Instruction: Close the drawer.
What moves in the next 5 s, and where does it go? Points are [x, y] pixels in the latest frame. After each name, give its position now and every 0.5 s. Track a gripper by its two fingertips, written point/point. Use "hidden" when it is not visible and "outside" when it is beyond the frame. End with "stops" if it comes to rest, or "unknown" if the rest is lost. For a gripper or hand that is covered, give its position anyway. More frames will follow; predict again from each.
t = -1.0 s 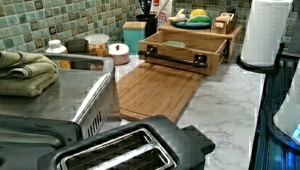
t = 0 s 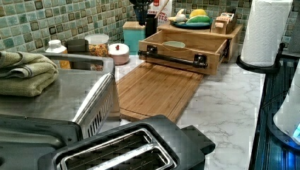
wooden drawer with black handle: [183, 52] [183, 52] [183, 52] [183, 52] [183, 52] [183, 52] [185, 50] [188, 47] [192, 43] [196, 40] [196, 39]
black robot gripper: [141, 26]/[143, 25] [138, 40]/[141, 39] [142, 57]/[144, 56] [147, 66]/[150, 65] [155, 71]/[158, 70] [158, 71]/[161, 70] [166, 67]/[169, 66] [173, 63]/[175, 62] [178, 58]/[181, 57] [183, 53]/[186, 52] [183, 52]/[186, 51]

